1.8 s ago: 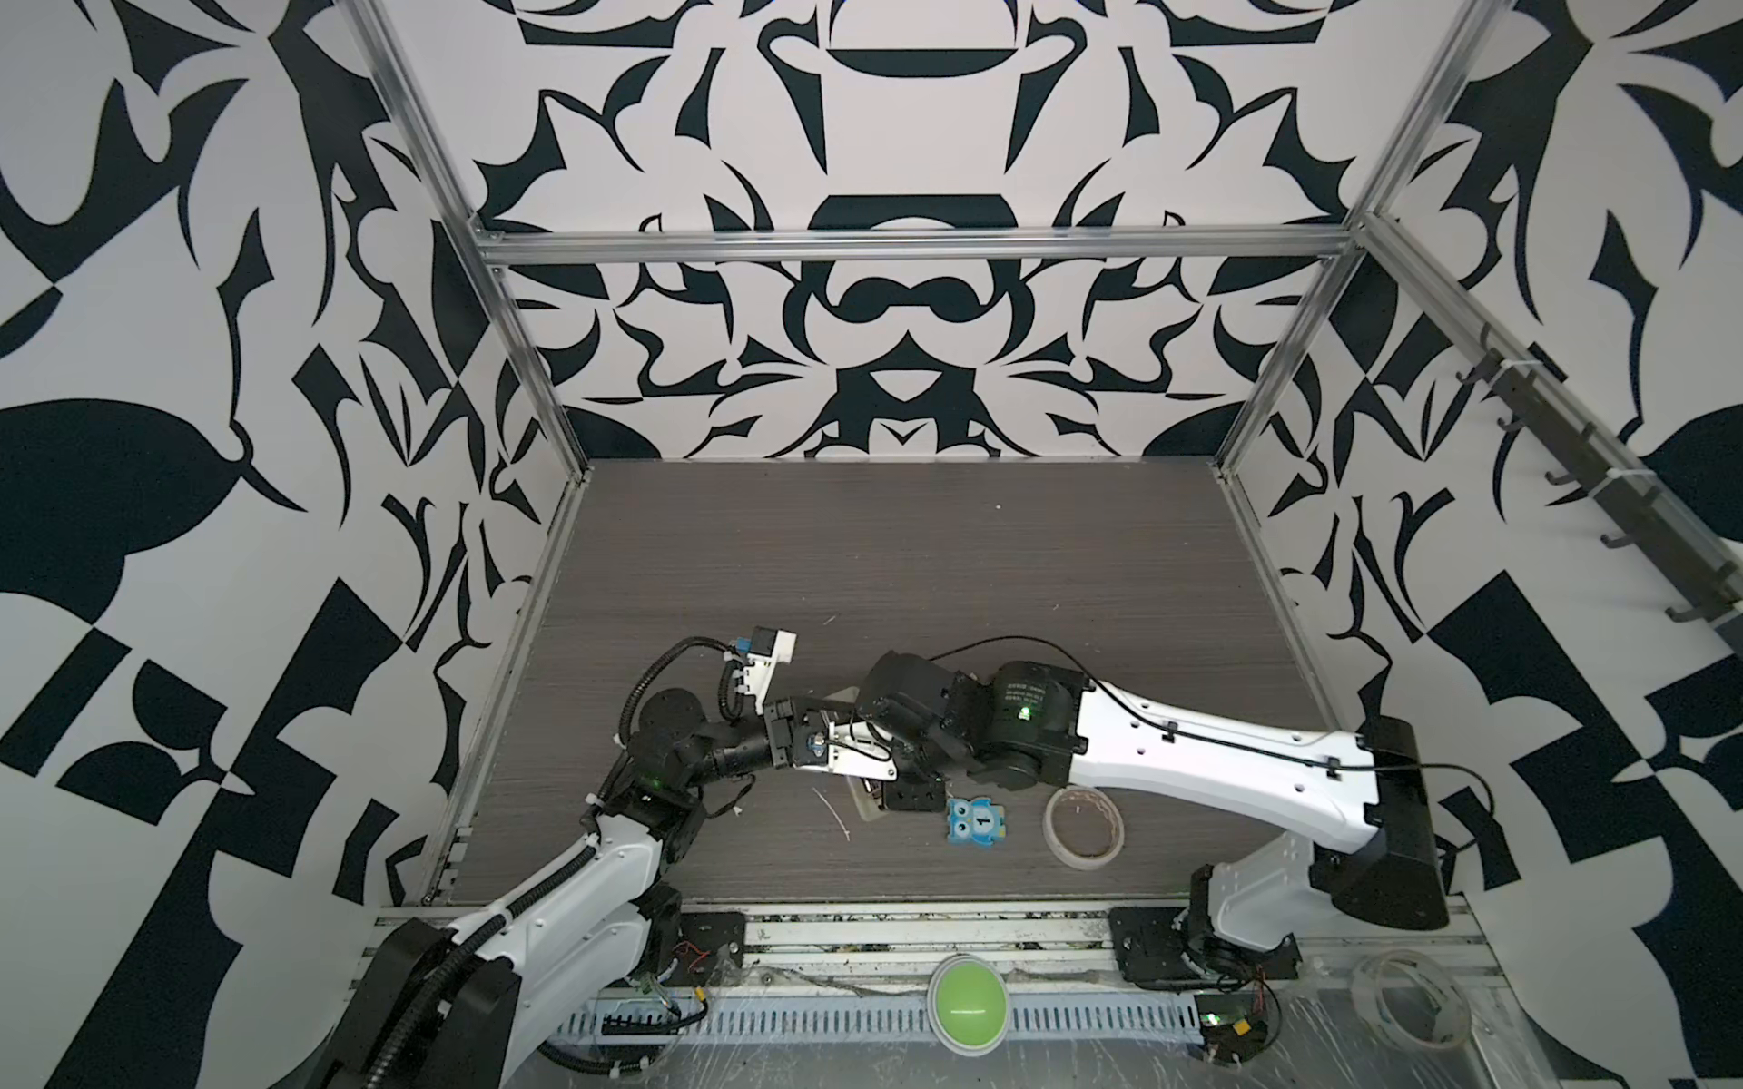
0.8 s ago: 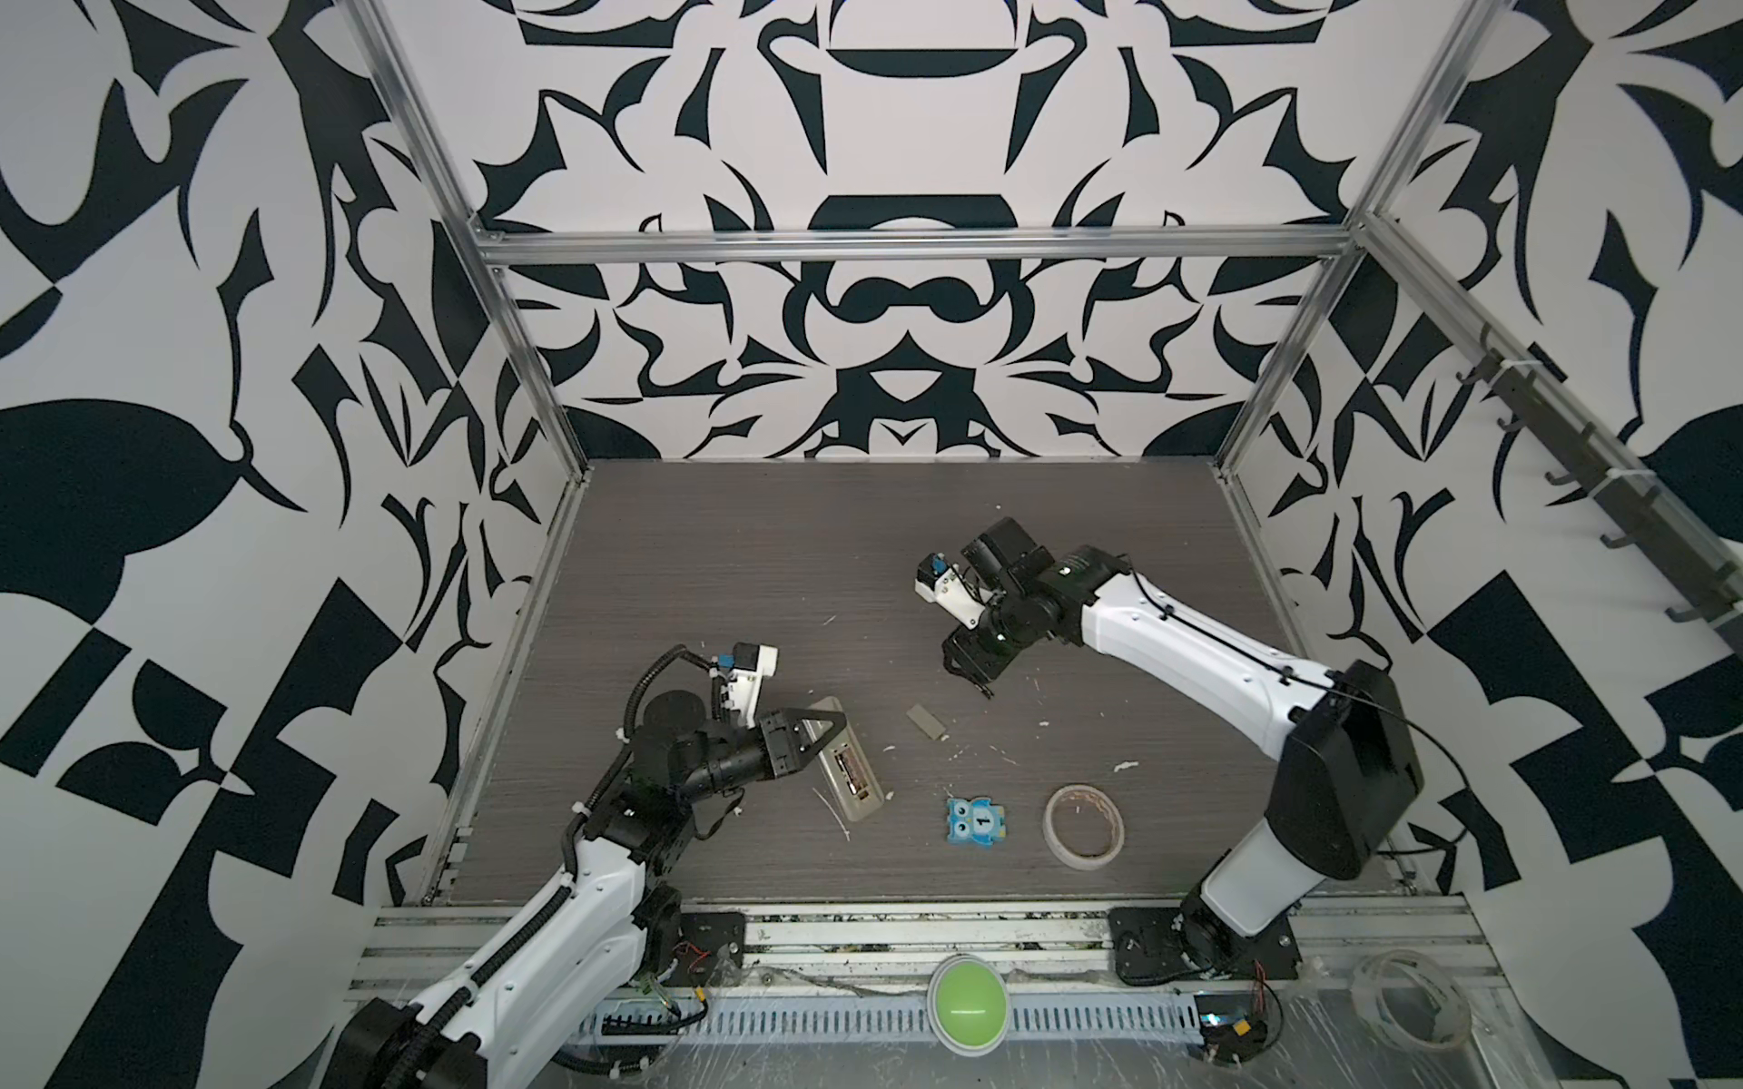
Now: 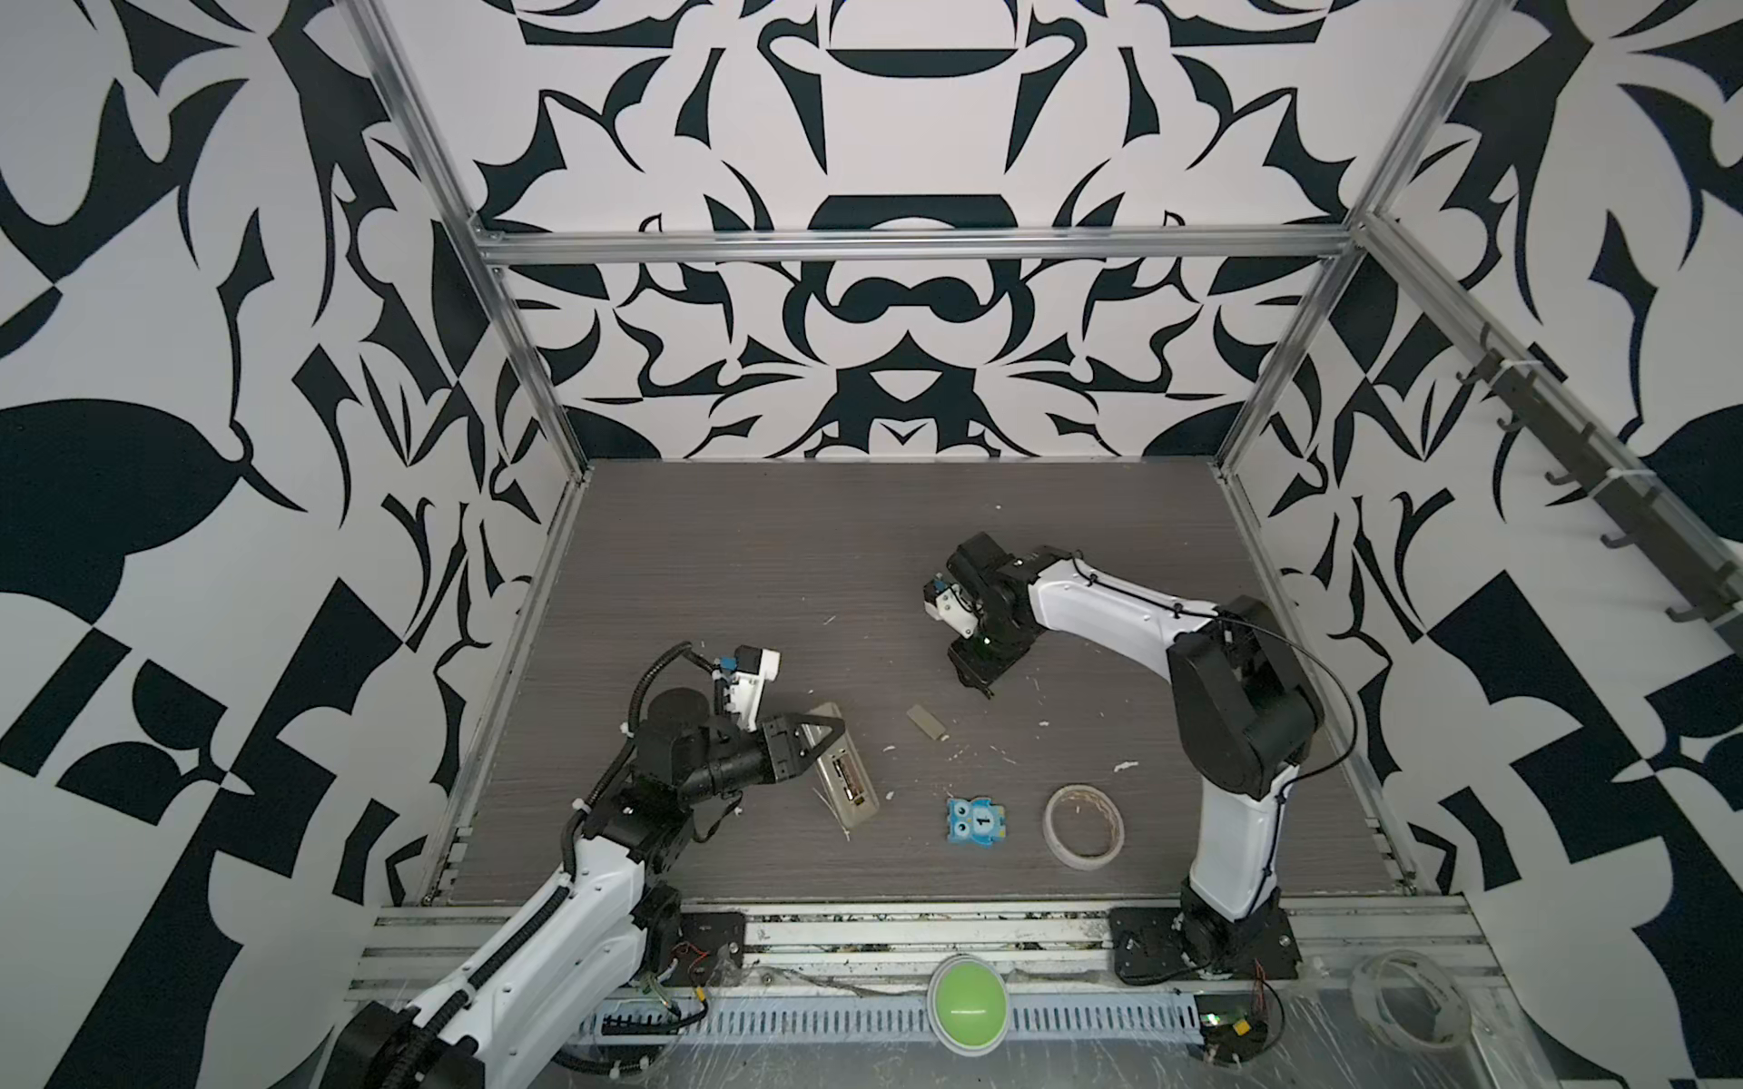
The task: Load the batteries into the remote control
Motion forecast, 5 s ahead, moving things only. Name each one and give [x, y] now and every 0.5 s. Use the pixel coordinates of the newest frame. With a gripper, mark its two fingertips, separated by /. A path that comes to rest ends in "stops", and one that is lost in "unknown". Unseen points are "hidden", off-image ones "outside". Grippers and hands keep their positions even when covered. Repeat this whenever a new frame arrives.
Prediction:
small black battery: [983, 689] [983, 689] [983, 689] [982, 687] [976, 680] [970, 672] [936, 693] [902, 713] [873, 726] [857, 728] [850, 735]
robot's right gripper: [964, 683]/[985, 665] [965, 687]/[980, 675] [969, 684]/[976, 678] [970, 683]/[974, 679] [970, 674]/[974, 670] [956, 666]/[961, 661] [932, 669]/[935, 664] [893, 709]/[896, 702] [864, 721]/[866, 714] [850, 721]/[852, 715] [845, 729]/[848, 722]

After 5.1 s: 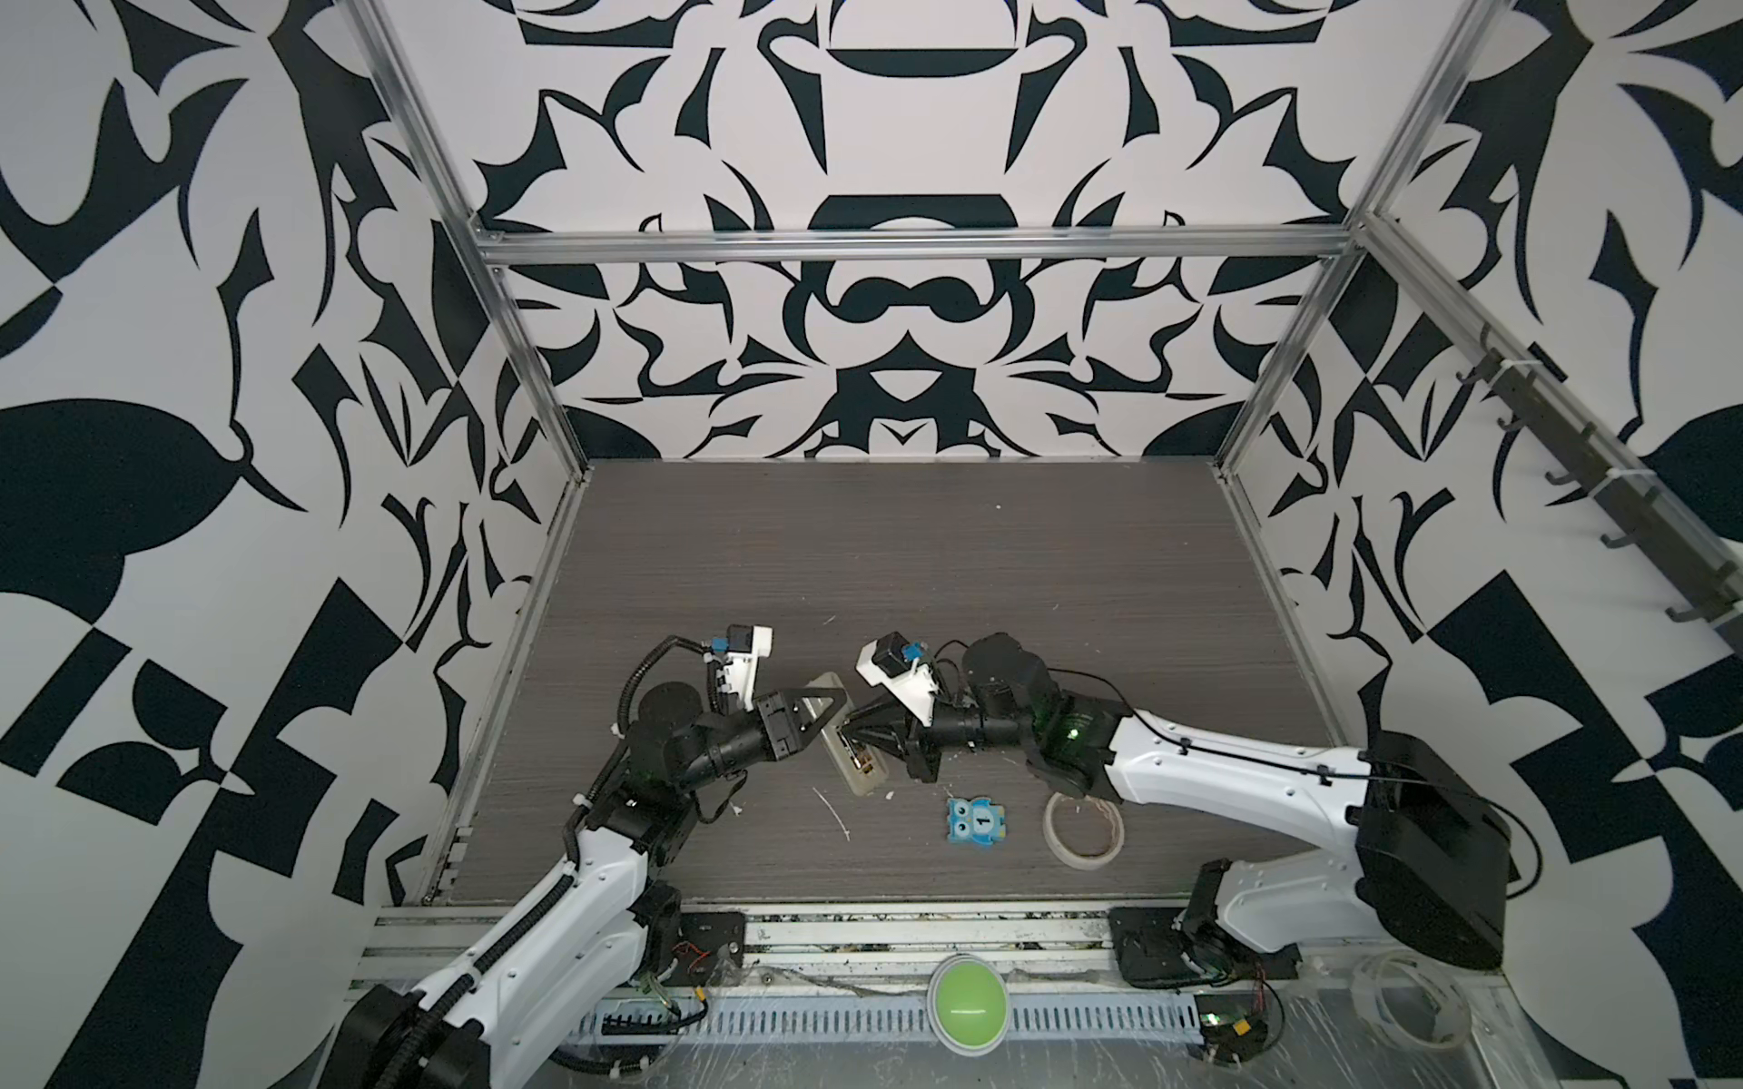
beige remote control: [847, 735] [842, 732] [842, 732] [843, 732] [844, 732] [850, 738] [853, 751] [861, 765] stops
small black battery: [850, 751] [847, 749] [847, 749] [847, 749] [847, 749] [853, 757] [853, 768] [861, 781] stops
small black battery: [850, 738] [853, 743] [853, 743] [854, 745] [855, 746] [858, 751] [861, 765] [869, 779] stops
robot's left gripper: [838, 697]/[844, 696] [837, 697]/[842, 696] [835, 696]/[841, 694] [835, 695]/[841, 694] [836, 696]/[841, 695] [841, 701]/[846, 700] [848, 714]/[852, 713] [857, 728]/[862, 727] stops
robot's right gripper: [845, 729]/[848, 723] [844, 732]/[846, 726] [844, 729]/[847, 723] [846, 729]/[848, 722] [847, 734]/[853, 716] [848, 737]/[859, 704] [873, 737]/[877, 704] [880, 749]/[881, 723] [871, 764]/[870, 737] [869, 770]/[868, 749] [863, 772]/[862, 755]

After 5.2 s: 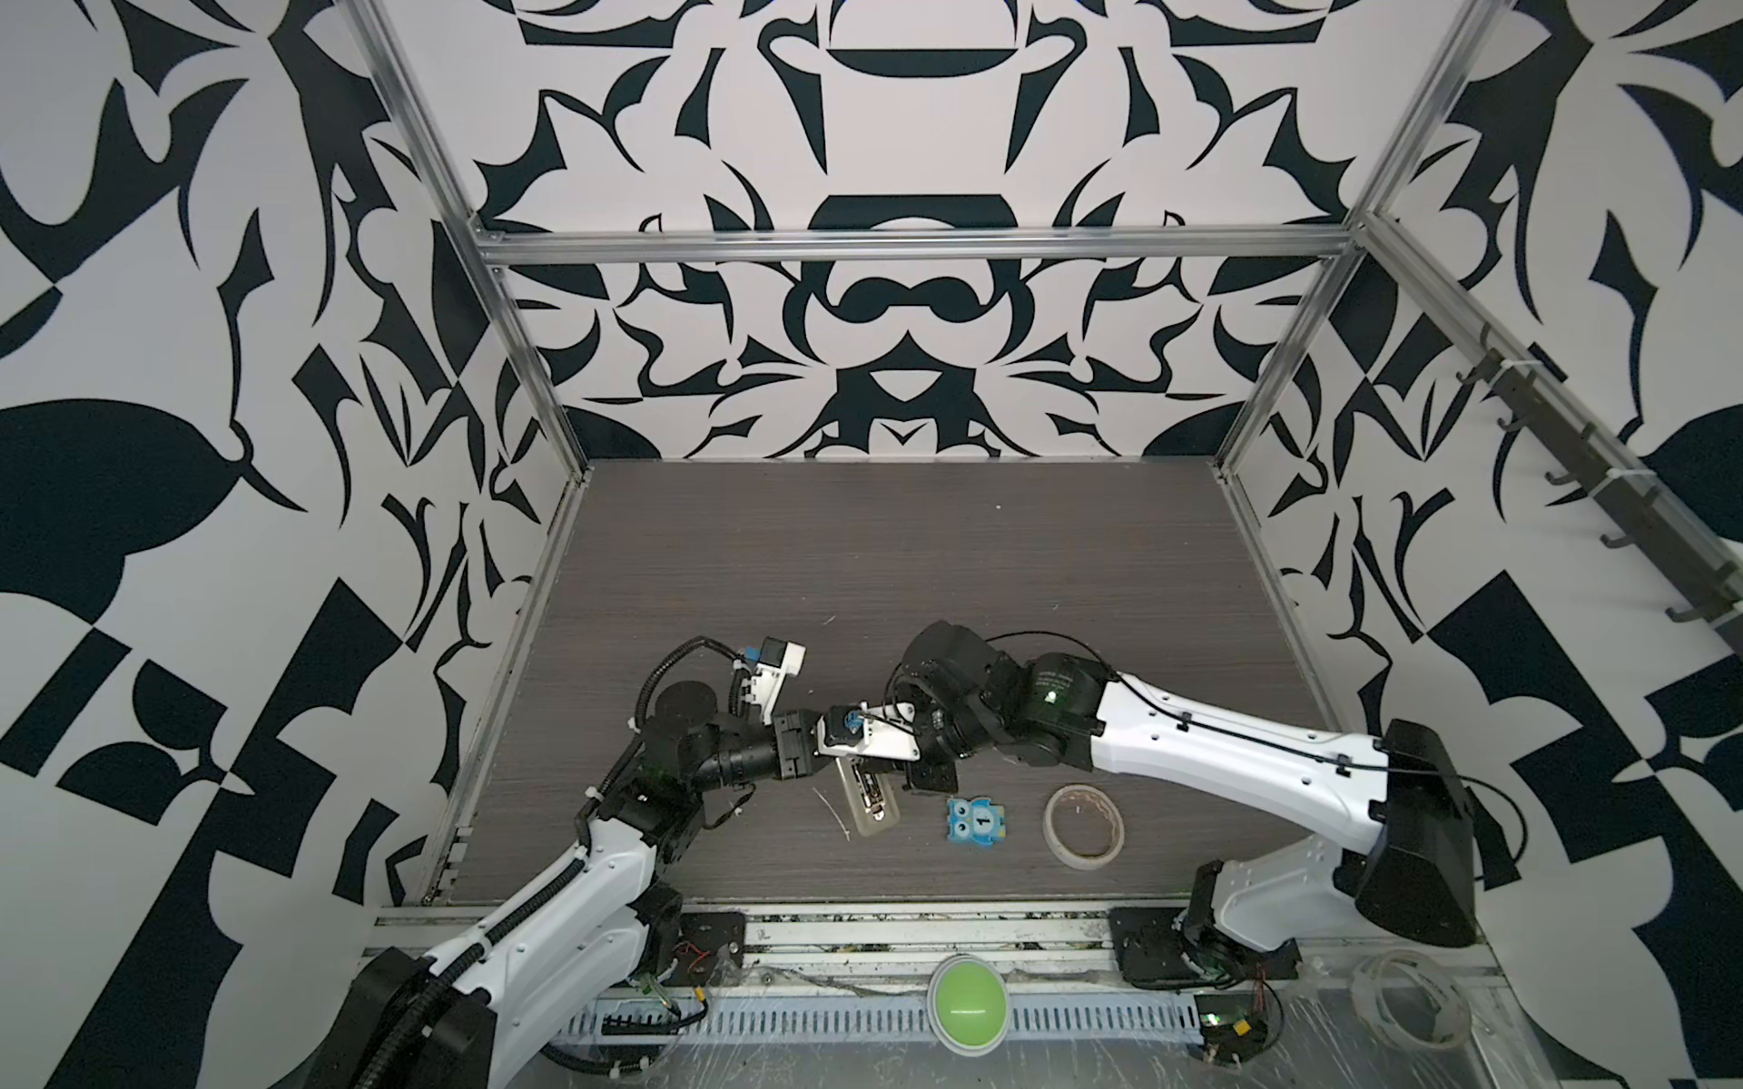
robot's right gripper: [861, 772]/[861, 757] [862, 769]/[861, 757] [862, 768]/[862, 759] [867, 770]/[867, 762] [865, 775]/[865, 767] [862, 786]/[861, 779] [865, 801]/[864, 793] [868, 787]/[868, 781] [864, 776]/[864, 773] [869, 767]/[871, 736] [921, 688]/[946, 644]

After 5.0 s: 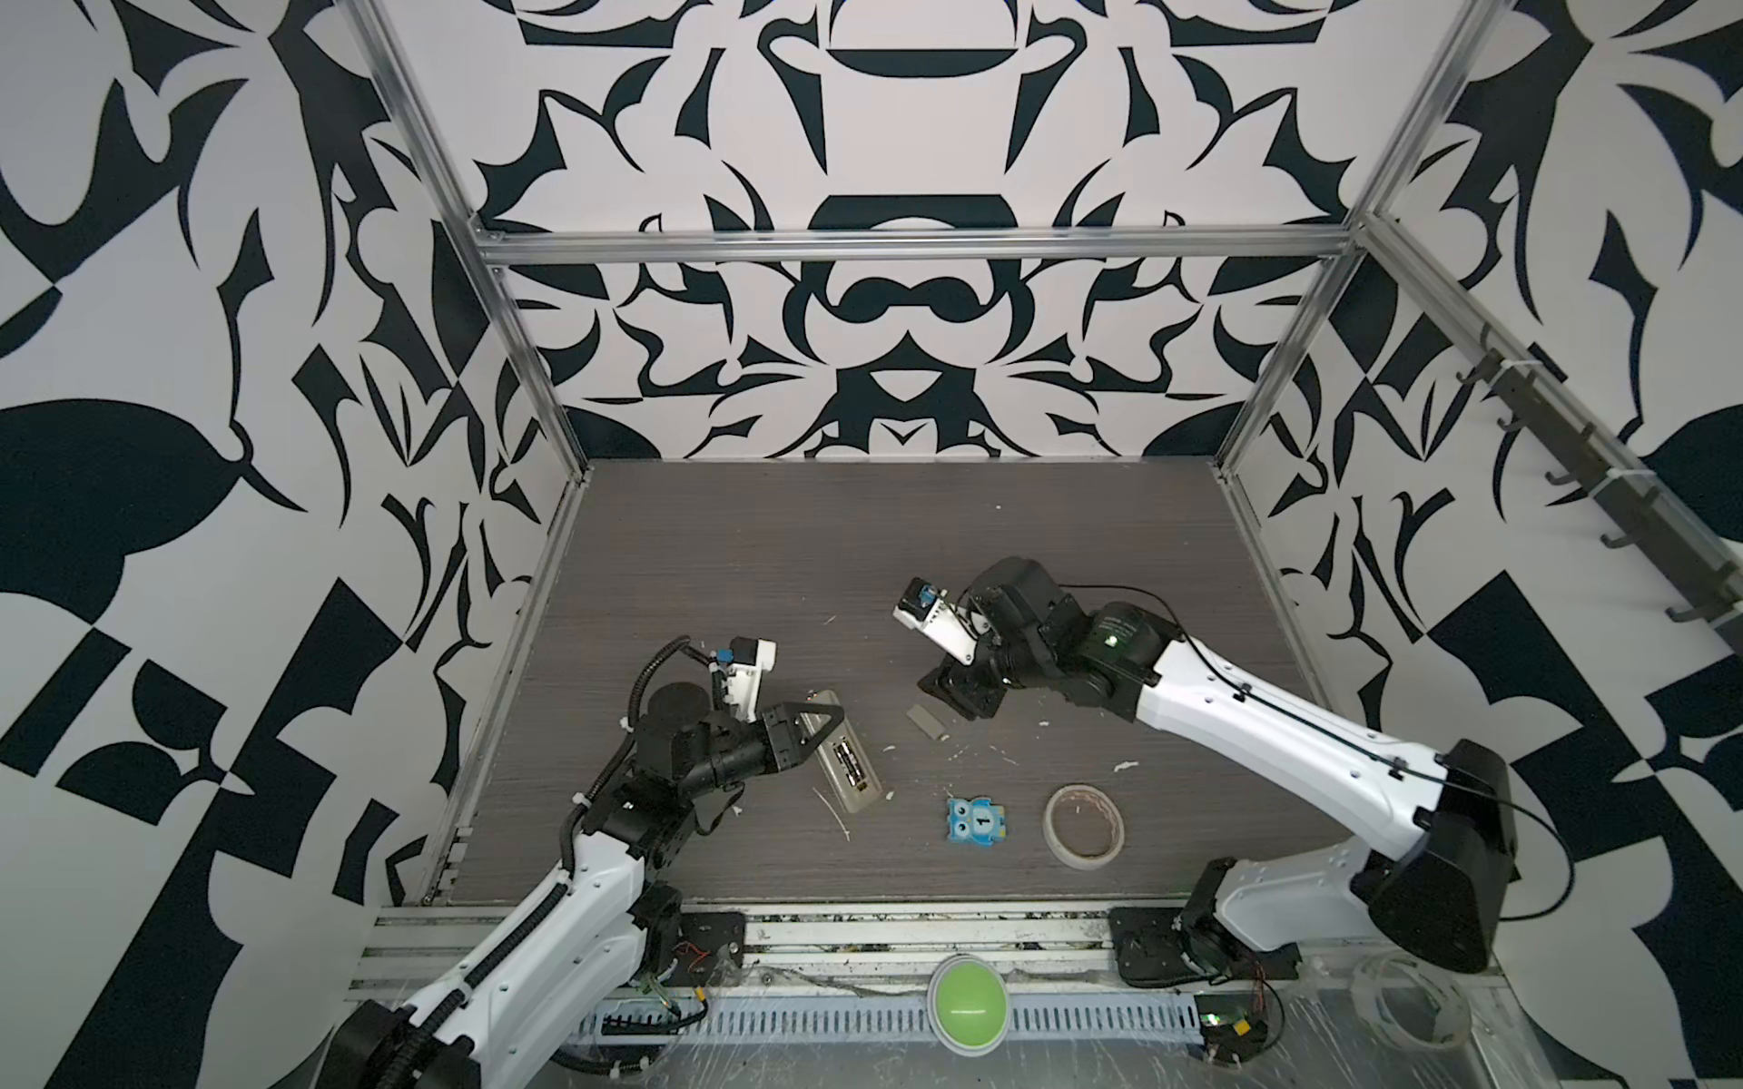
beige remote control: [842, 751] [833, 743] [833, 746] [833, 743] [831, 744] [831, 746] [830, 746] [820, 730] [813, 718] stops
beige battery cover: [926, 721] [926, 721] hidden hidden hidden hidden hidden hidden hidden hidden [823, 721]
robot's left gripper: [835, 716]/[842, 714] [825, 709]/[832, 707] [823, 711]/[830, 708] [821, 709]/[828, 707] [820, 711]/[827, 708] [820, 711]/[827, 708] [819, 710]/[826, 707] [805, 698]/[813, 695] [789, 678]/[796, 675] stops
robot's right gripper: [921, 688]/[945, 644] [922, 719]/[957, 678] [921, 736]/[958, 697] [920, 742]/[951, 708] [924, 745]/[949, 716] [928, 742]/[946, 721] [932, 737]/[942, 725] [926, 730]/[937, 718] [897, 717]/[908, 702] [843, 733]/[852, 716] [837, 741]/[846, 725]

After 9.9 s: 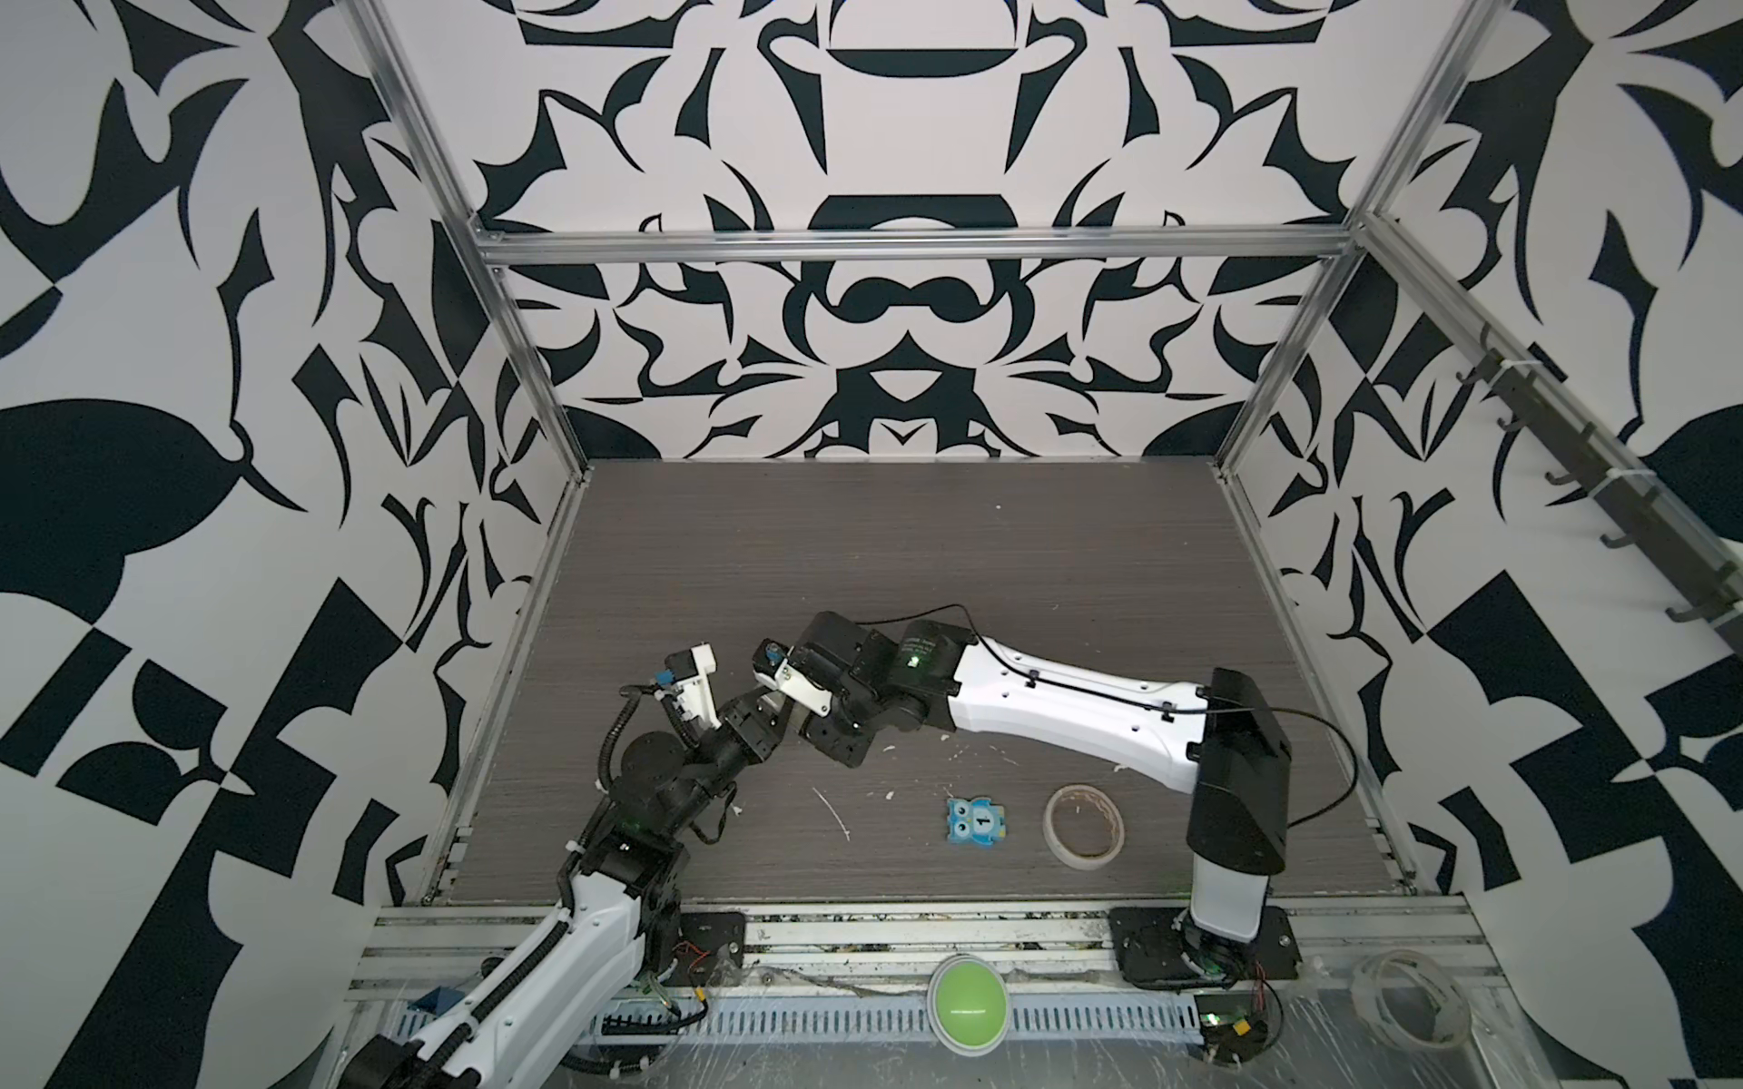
robot's right gripper: [812, 743]/[831, 707] [811, 732]/[835, 687] [844, 724]/[869, 684] [843, 734]/[866, 696] [843, 736]/[866, 699] [841, 735]/[865, 701] [844, 733]/[866, 697] [826, 746]/[862, 681] [824, 758]/[856, 701] [824, 754]/[851, 704] [825, 746]/[844, 713]

